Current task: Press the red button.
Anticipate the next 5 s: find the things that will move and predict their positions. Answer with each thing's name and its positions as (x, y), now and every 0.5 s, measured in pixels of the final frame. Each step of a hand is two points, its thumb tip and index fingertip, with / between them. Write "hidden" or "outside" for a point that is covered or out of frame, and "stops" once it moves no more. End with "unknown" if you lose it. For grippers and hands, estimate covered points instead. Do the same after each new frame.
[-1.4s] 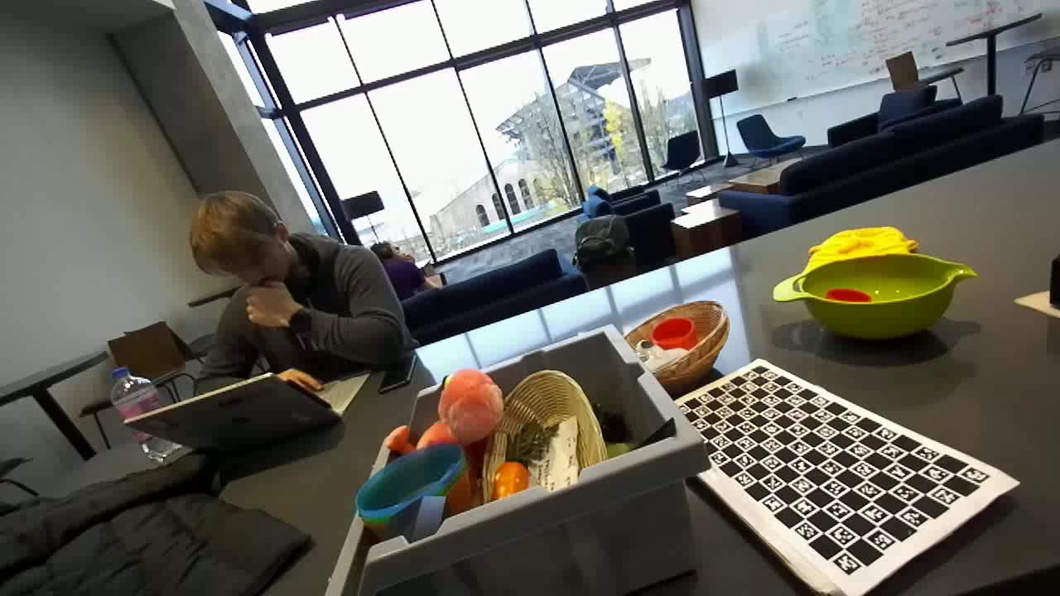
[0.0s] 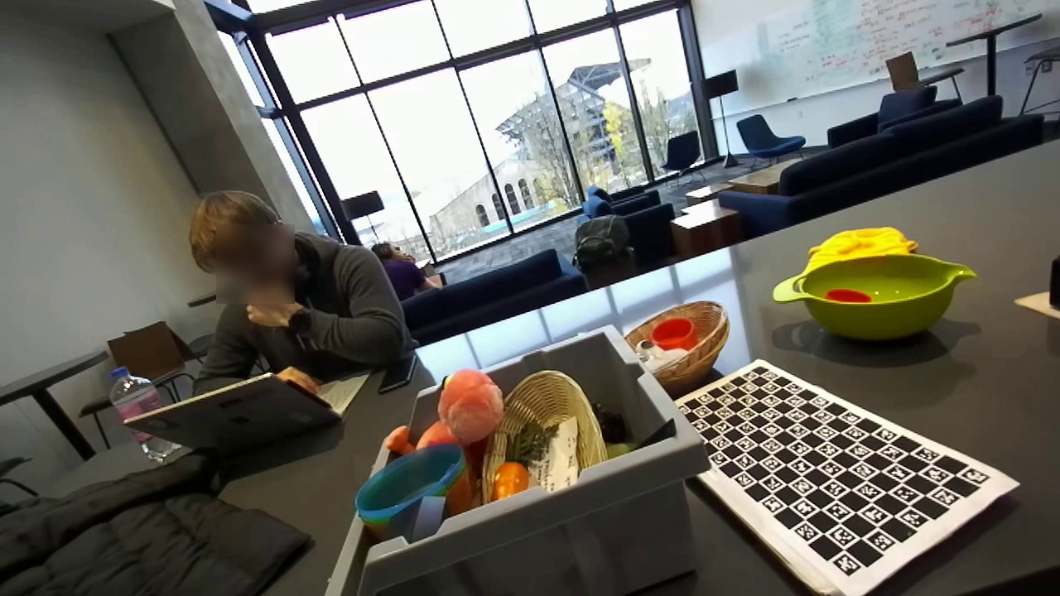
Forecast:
hand on the left: (308, 382)/(318, 392) (308, 382)/(318, 392) (310, 382)/(319, 391) (309, 382)/(318, 392) (308, 382)/(316, 392) (309, 382)/(317, 392) (310, 381)/(318, 391) (310, 381)/(318, 391) (310, 381)/(318, 391) (291, 380)/(293, 390) (242, 376)/(224, 386)

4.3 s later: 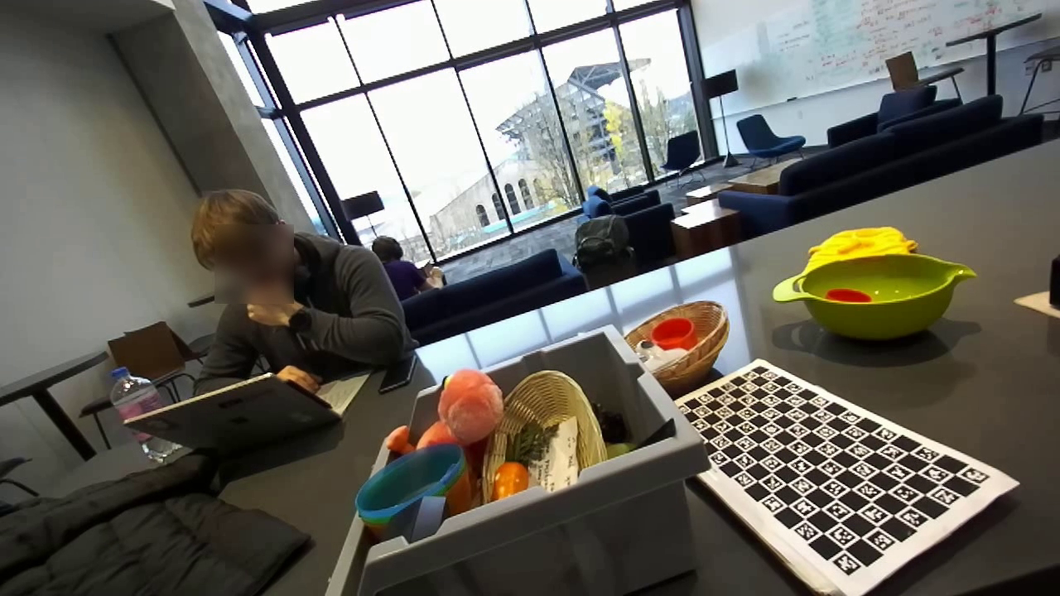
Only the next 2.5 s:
glass of dark drink: hidden hidden hidden hidden (185, 321) (213, 289)
hand on the left: (310, 381)/(318, 391) (255, 379)/(242, 389) (234, 362)/(211, 370) (223, 340)/(192, 347) (212, 318)/(172, 323) (224, 292)/(197, 281)
hand on the right: (268, 288)/(247, 293) (263, 289)/(254, 303) (261, 292)/(255, 307) (261, 294)/(255, 309) (260, 296)/(255, 311) (257, 303)/(252, 317)

